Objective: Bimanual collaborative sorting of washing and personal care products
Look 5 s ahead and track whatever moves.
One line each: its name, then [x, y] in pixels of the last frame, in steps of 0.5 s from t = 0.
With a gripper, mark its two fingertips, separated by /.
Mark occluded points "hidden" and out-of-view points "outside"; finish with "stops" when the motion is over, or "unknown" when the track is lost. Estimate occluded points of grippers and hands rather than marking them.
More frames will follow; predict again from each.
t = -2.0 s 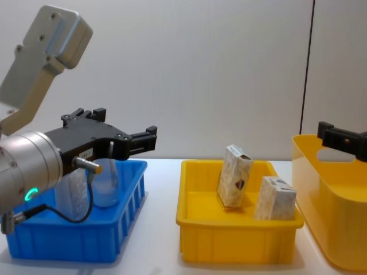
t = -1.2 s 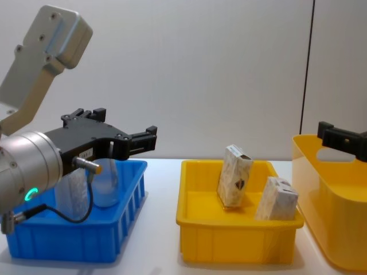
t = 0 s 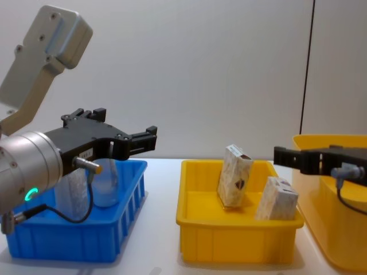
beige patterned carton: [275, 208] [275, 208] [275, 208] [275, 208] [275, 208] [275, 208] [275, 208] [273, 208] [268, 205] [262, 194] [264, 163]
right gripper: [278, 156]/[333, 152] [268, 171]/[318, 169] [259, 179]/[307, 178] [252, 183]/[299, 182] [246, 186]/[291, 183] [244, 188]/[287, 185] [248, 192]/[288, 187] [254, 189]/[281, 186] [258, 187]/[276, 184] [259, 175]/[275, 173] [262, 144]/[280, 143]

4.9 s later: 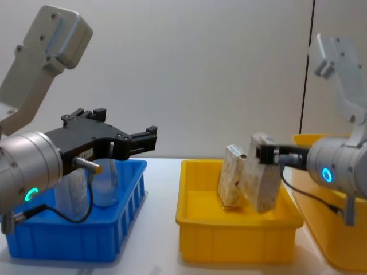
beige patterned carton: [261, 173] [279, 122] [332, 115] hidden hidden hidden hidden hidden hidden hidden hidden
left gripper: [101, 115]/[153, 137] [101, 115]/[153, 137] [101, 115]/[153, 137] [101, 115]/[153, 137] [101, 115]/[153, 137] [101, 115]/[153, 137] [97, 114]/[149, 138] [78, 115]/[131, 139] [46, 117]/[102, 142] [40, 131]/[94, 151] [33, 144]/[86, 161]
right gripper: [259, 154]/[276, 152] [277, 105]/[294, 104] [326, 96]/[344, 94] [339, 112]/[357, 110] [346, 124]/[366, 122] [333, 115]/[366, 113] [318, 100]/[366, 95] [314, 95]/[366, 87] [313, 93]/[366, 85] stops

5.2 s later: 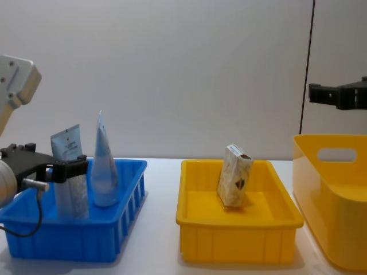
blue and white tube: [71, 179] [71, 179] [71, 179] [69, 176] [70, 164] [76, 132] [93, 98] [132, 79] [165, 74] [189, 76] [197, 76]
left gripper: [30, 150]/[83, 164] [42, 162]/[91, 172] [55, 169]/[90, 176] [65, 171]/[84, 174] [65, 157]/[82, 160] [72, 124]/[89, 127] [92, 92]/[107, 94] [131, 75]/[146, 76] [165, 69]/[180, 71] [188, 70]/[203, 72] [197, 69]/[211, 71]
right gripper: [312, 93]/[365, 84] [312, 93]/[365, 84] [312, 93]/[365, 84] [312, 93]/[365, 84] [312, 93]/[365, 84] [312, 93]/[365, 84] [312, 93]/[365, 84] [312, 93]/[365, 84] [312, 93]/[365, 84] [312, 93]/[365, 84] [305, 96]/[357, 88]

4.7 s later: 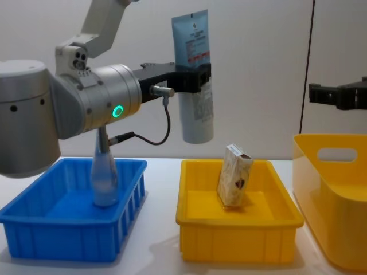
blue and white tube: [194, 77] [199, 76] [201, 76] [202, 76] [202, 76] [202, 76] [202, 76] [201, 76] [201, 78] [210, 73] [220, 65]
left gripper: [194, 70]/[208, 72] [199, 69]/[213, 71] [201, 69]/[215, 71] [202, 69]/[215, 71] [202, 69]/[216, 71] [202, 69]/[216, 71] [202, 69]/[216, 71] [201, 69]/[215, 71] [197, 68]/[220, 71] [190, 66]/[225, 72] [184, 65]/[230, 73]
right gripper: [312, 93]/[365, 84] [300, 98]/[351, 91] [266, 106]/[311, 96] [241, 113]/[281, 100] [219, 119]/[254, 104] [206, 123]/[238, 106] [196, 126]/[225, 109] [192, 122]/[213, 111] [192, 118]/[206, 109] [201, 108]/[213, 101] [213, 97]/[223, 92]

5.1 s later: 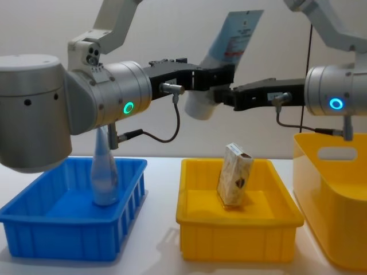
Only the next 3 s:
blue and white tube: [222, 64] [252, 52] [287, 46] [331, 57] [356, 143] [361, 195] [362, 196]
right gripper: [216, 95]/[225, 90] [243, 87]/[253, 83] [277, 83]/[288, 79] [323, 91]/[335, 87] outside outside outside

